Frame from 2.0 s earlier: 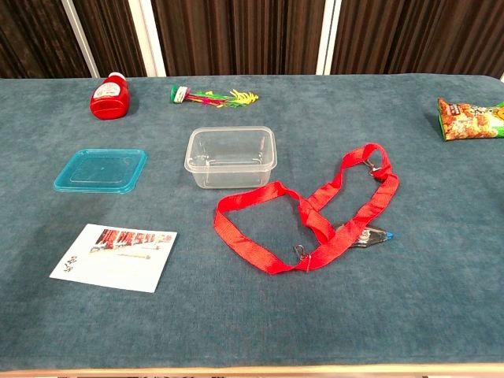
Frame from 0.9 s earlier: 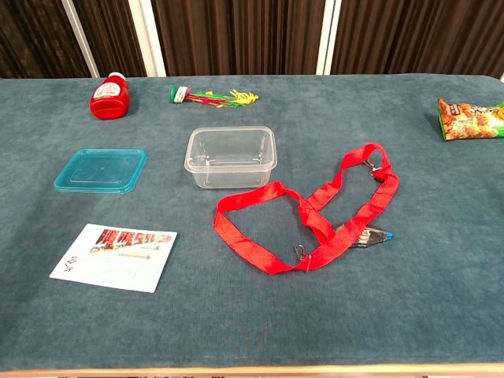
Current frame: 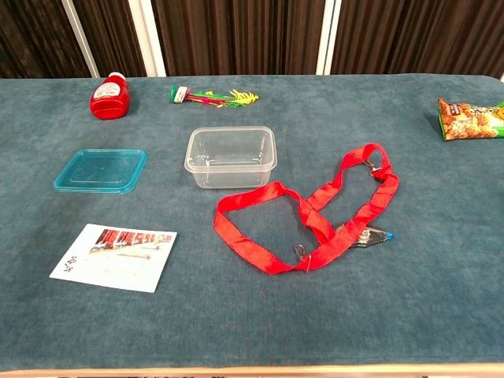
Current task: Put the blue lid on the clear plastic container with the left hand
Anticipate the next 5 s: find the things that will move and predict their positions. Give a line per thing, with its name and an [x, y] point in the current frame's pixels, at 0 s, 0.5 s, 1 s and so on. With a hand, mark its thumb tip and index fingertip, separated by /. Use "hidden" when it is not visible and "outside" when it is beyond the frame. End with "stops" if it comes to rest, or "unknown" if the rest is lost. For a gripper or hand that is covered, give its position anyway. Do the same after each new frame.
five-fingered robot hand: outside [22, 168]/[63, 106] [54, 179]/[95, 120] [72, 190]/[117, 132] [81, 197]/[123, 139] [87, 194]/[126, 136] stops

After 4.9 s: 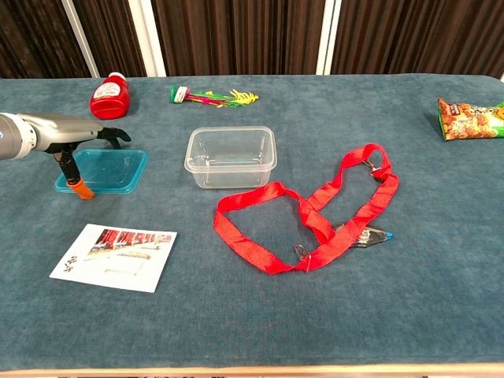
blue plastic lid: [102, 171] [93, 166] [89, 162] [107, 127] [143, 99] [186, 107] [205, 119] [215, 125] [221, 134] [224, 139] [225, 142]
five-fingered robot hand: [91, 197]/[129, 140] [80, 193]/[121, 135] [77, 188]/[117, 131] [92, 154]/[136, 94] [128, 125]/[171, 64] [177, 131]/[212, 73] [199, 144]/[228, 86] [210, 151]/[235, 91] [217, 160]/[239, 100] [221, 166]/[243, 106] [222, 169]/[244, 108]

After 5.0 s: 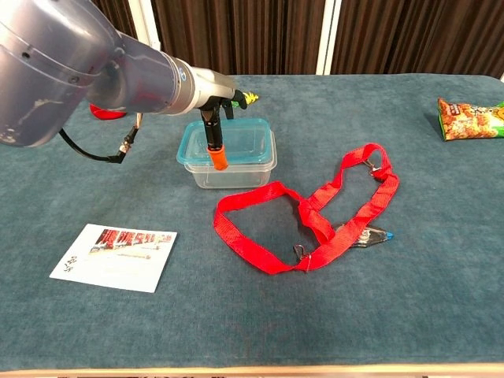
five-fingered robot hand: [222, 169]/[244, 108] [221, 171]/[244, 110] [223, 172]/[245, 112] [224, 174]/[244, 113] [226, 174]/[246, 114] [228, 176]/[247, 116] [229, 176]/[248, 117] [227, 177]/[248, 119] [224, 174]/[246, 115] [221, 169]/[247, 110] [221, 155]/[255, 102]

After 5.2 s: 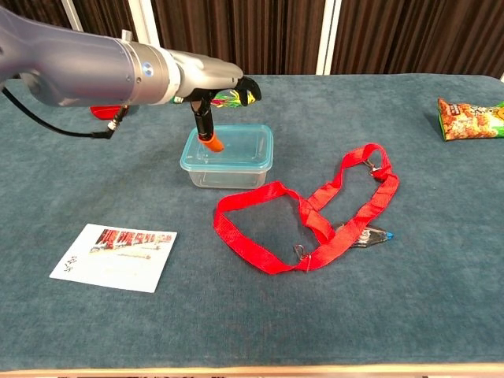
five-fingered robot hand: [221, 149]/[258, 99] [228, 132]/[244, 120] [245, 132]/[257, 122] [253, 134]/[261, 131] [260, 134]/[266, 133] [263, 134]/[268, 134] [265, 137]/[268, 137] [263, 139]/[265, 139] [261, 141]/[263, 140] [261, 142]/[262, 141] [262, 126]/[266, 125]

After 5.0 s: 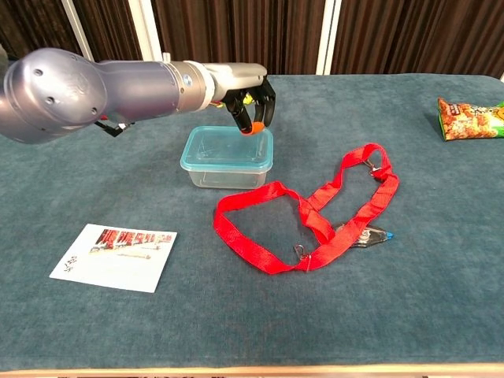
five-fingered robot hand: [262, 126]/[266, 125] [253, 120]/[255, 120] [244, 143]/[246, 143] [250, 156]/[252, 157] [260, 159]/[262, 160] [261, 155]/[262, 156] [257, 156]/[258, 157] [258, 161]/[260, 161] [256, 161]/[258, 161] stops

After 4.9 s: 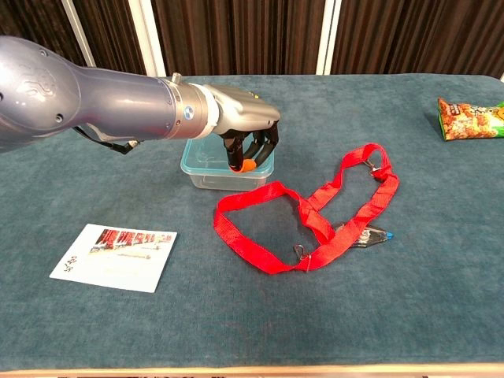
five-fingered robot hand: [254, 164]/[257, 164] [256, 165]/[258, 165] [258, 166]/[260, 165] [255, 165]/[257, 165] [250, 162]/[253, 161] [249, 162]/[252, 161] [249, 154]/[251, 154] [258, 149]/[259, 149] [262, 160]/[265, 160] [261, 163]/[263, 163] [261, 167]/[264, 166]

